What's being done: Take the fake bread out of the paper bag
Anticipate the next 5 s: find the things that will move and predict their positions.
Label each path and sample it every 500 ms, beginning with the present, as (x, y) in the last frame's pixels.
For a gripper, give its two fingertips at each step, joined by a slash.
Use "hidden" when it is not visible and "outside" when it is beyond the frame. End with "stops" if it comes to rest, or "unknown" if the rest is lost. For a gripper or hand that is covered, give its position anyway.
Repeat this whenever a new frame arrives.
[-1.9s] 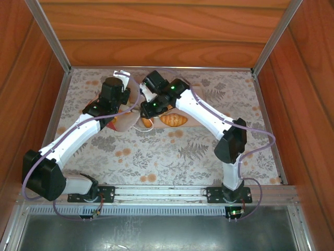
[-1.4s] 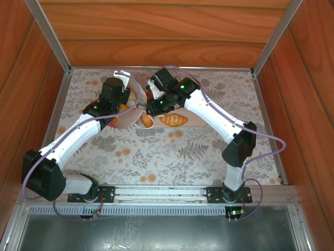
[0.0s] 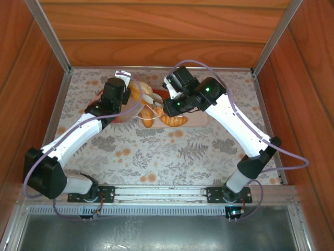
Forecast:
oval golden bread loaf: (140, 92) (156, 87) (172, 90) (188, 98) (185, 100) (182, 100) (182, 100) (181, 102) stops
robot's right gripper: (166, 110)/(172, 108) (180, 113)/(187, 111) (198, 112)/(205, 112) (196, 115)/(202, 115) (188, 111)/(194, 112) (184, 112)/(191, 113) (183, 113)/(189, 114) (183, 116)/(191, 117) (184, 116)/(193, 117) (184, 111)/(192, 112) (167, 109)/(173, 109)

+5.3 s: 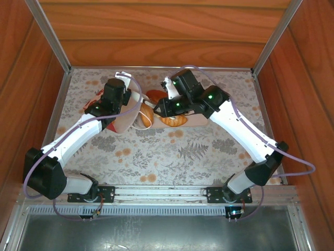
long twisted orange bread: (109, 111) (109, 111) (109, 111) (110, 111) (111, 110) (114, 109) (114, 109) (113, 108) (112, 107) (114, 109) (115, 109)
robot's right gripper: (155, 111)/(161, 110) (147, 113)/(152, 112) (141, 108)/(147, 107) (139, 108)/(146, 107) (136, 107)/(144, 105) (134, 107)/(142, 105) (133, 108)/(142, 105) (133, 110)/(141, 107) (135, 111)/(141, 109) (135, 107)/(141, 106) (136, 107)/(141, 106)

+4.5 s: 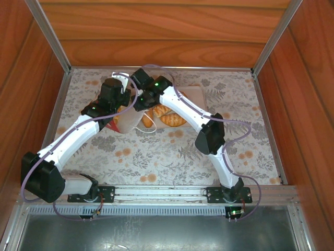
robot's right gripper: (135, 108)/(141, 106) (136, 107)/(141, 106) (134, 107)/(142, 105) (133, 109)/(142, 107) (134, 111)/(142, 108) (133, 113)/(141, 110) (133, 114)/(139, 112) (135, 115)/(140, 113) (134, 109)/(139, 107) (137, 111)/(142, 109) (144, 110)/(150, 108)

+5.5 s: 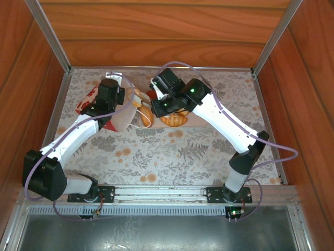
small round bread piece: (134, 97) (165, 92) (195, 87) (195, 90) (196, 94) stops
robot's left gripper: (114, 86)/(114, 86) (114, 86)/(114, 86) (115, 86)/(115, 86) (116, 86)/(116, 86) (116, 86)/(116, 86) (116, 86)/(116, 86) (117, 86)/(117, 86) (117, 86)/(117, 86) (117, 86)/(117, 86) (120, 86)/(120, 86) (123, 87)/(123, 87)
robot's right gripper: (153, 111)/(159, 109) (177, 106)/(184, 105) (204, 106)/(210, 106) (207, 108)/(213, 108) (205, 109)/(210, 109) (204, 109)/(209, 109) (201, 110)/(208, 110) (202, 109)/(210, 111) (205, 106)/(212, 107) (186, 105)/(191, 106) (149, 117)/(154, 116)

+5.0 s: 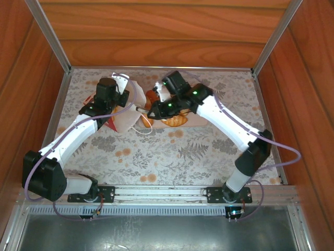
robot's right gripper: (149, 117)/(154, 116) (133, 115)/(140, 115) (130, 114)/(137, 113) (128, 116)/(135, 115) (130, 117)/(137, 117) (125, 118)/(132, 118) (126, 120)/(131, 120) (127, 119)/(132, 119) (131, 113)/(136, 113) (133, 115)/(138, 115) (130, 115)/(138, 115)

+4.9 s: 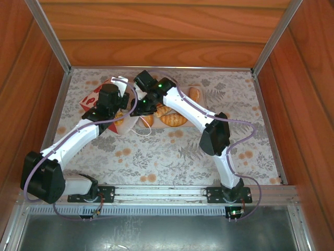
red and white paper bag: (110, 106) (109, 106) (109, 106) (108, 105) (108, 104) (108, 105) (107, 104) (106, 103) (102, 101) (100, 101) (104, 102)
long twisted orange bread: (114, 107) (114, 107) (114, 108) (112, 106) (110, 105) (114, 104) (121, 104) (128, 105) (137, 101) (154, 94) (179, 93)
robot's left gripper: (121, 88)/(121, 88) (121, 88)/(122, 88) (122, 89)/(122, 89) (122, 89)/(122, 89) (121, 89)/(121, 89) (118, 89)/(119, 89) (114, 88)/(114, 88) (112, 85)/(112, 85) (109, 83)/(109, 83) stops
robot's right gripper: (131, 116)/(138, 115) (131, 116)/(138, 116) (134, 122)/(140, 122) (130, 121)/(135, 121) (130, 121)/(135, 121) (133, 114)/(138, 114) (141, 118)/(145, 118) (152, 121)/(157, 121) (163, 118)/(167, 118) (174, 116)/(178, 116) (198, 116)/(203, 117)

